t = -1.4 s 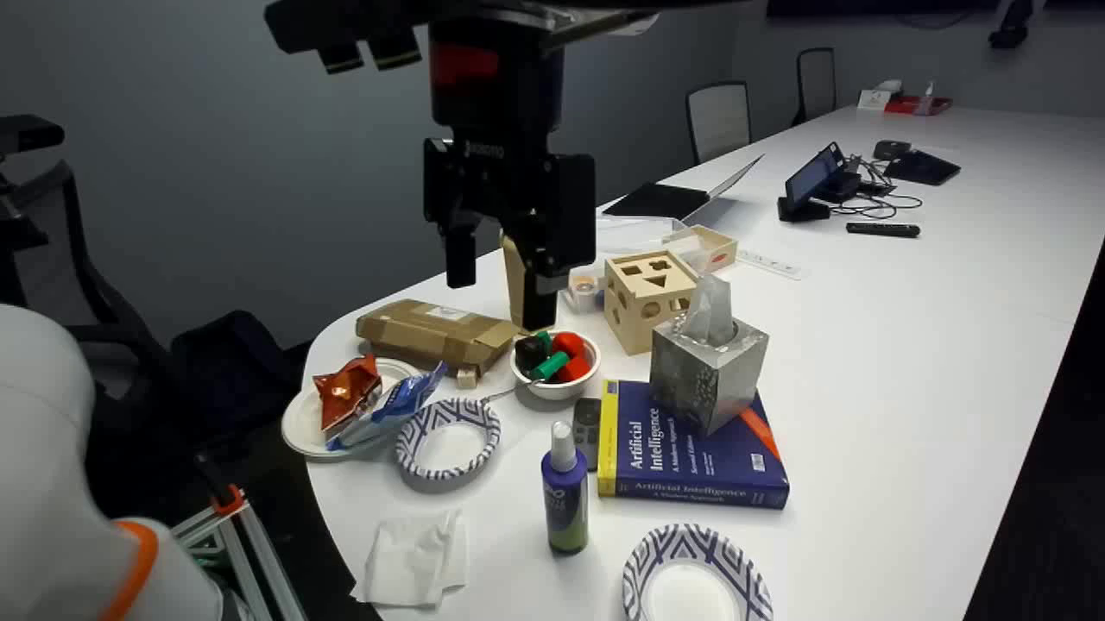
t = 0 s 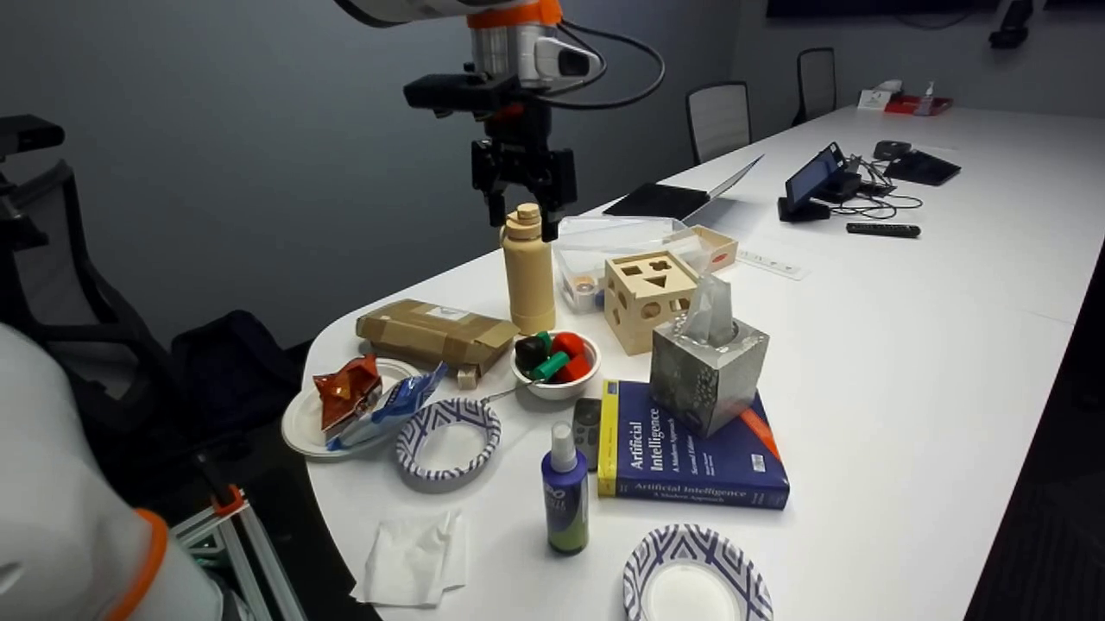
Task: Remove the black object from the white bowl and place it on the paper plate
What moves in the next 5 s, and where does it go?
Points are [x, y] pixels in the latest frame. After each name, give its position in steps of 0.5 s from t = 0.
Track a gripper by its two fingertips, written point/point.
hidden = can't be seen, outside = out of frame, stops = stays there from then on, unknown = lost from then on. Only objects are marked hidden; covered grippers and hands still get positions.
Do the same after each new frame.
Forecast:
black round object: [530, 352] [530, 352] [530, 352] [530, 352] [530, 352] [530, 352] [530, 352] [530, 347] [530, 340] [531, 329] [550, 320]
gripper: [550, 242]/[502, 229] [558, 293]/[518, 274] [544, 326]/[514, 299] [531, 347]/[511, 317] [524, 353]/[510, 324] [520, 357]/[512, 329] [523, 359]/[518, 332] [524, 360]/[520, 340] [525, 355]/[523, 346] [516, 328]/[513, 320] [514, 303]/[515, 295]

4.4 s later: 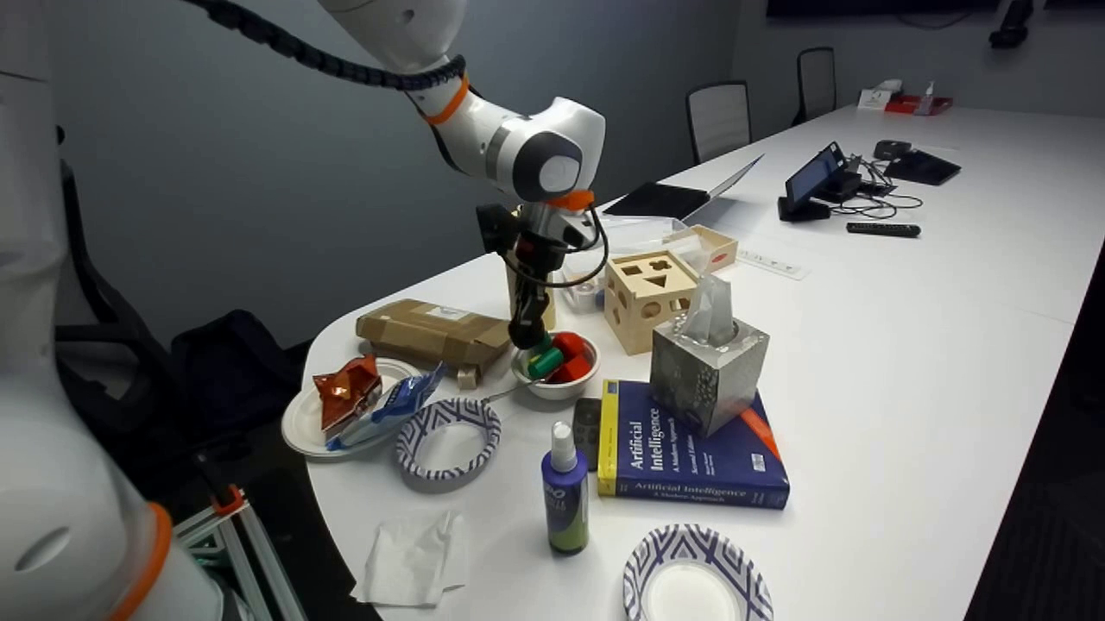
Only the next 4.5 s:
black round object: [527, 331] [546, 322] [572, 319] [635, 360] [663, 423] [662, 467] [660, 511] [664, 541] [674, 555] [684, 568]
gripper: [521, 335]/[518, 327] [508, 303]/[508, 295] [560, 320]/[566, 310] [621, 360]/[631, 349] [648, 426]/[660, 415] [664, 486]/[676, 477] [650, 520]/[663, 511] [637, 527]/[666, 512] [635, 496]/[678, 472] [601, 386]/[623, 361]

